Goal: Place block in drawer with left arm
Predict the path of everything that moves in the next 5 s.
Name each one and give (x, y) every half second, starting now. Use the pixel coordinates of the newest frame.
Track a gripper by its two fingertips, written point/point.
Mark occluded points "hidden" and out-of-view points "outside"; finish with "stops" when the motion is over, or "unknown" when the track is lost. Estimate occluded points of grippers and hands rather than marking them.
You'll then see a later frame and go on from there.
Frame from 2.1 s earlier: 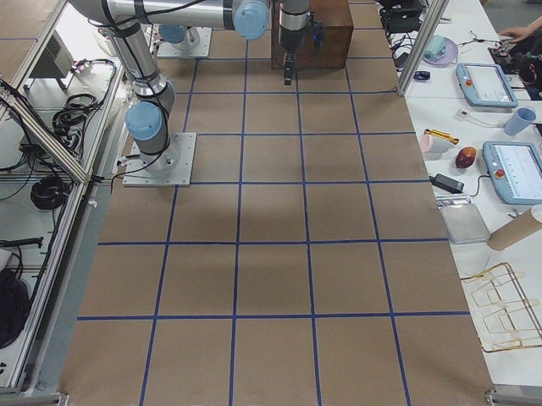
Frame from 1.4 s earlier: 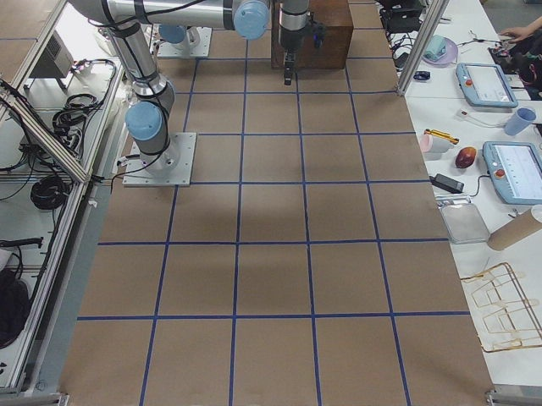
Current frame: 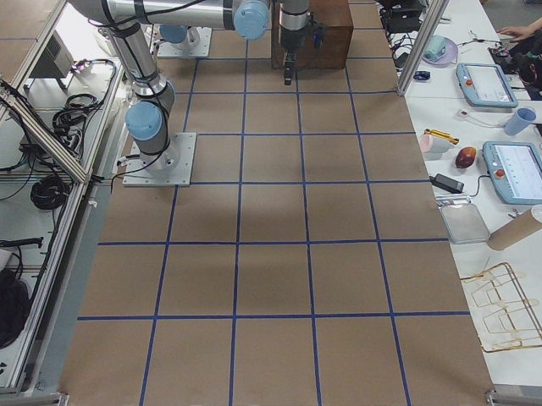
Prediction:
robot's left gripper: outside outside outside outside outside outside outside outside outside/(301, 1) (298, 3)/(300, 5) (298, 4)/(300, 6)

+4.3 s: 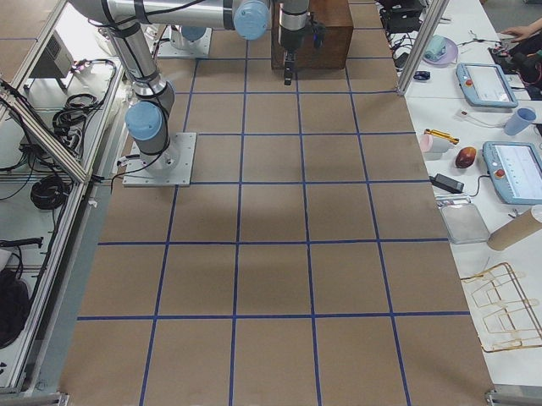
robot's left gripper: (298, 2)/(300, 3) (298, 4)/(300, 6) (298, 4)/(300, 6) (297, 1)/(299, 3) outside/(298, 1) outside stops

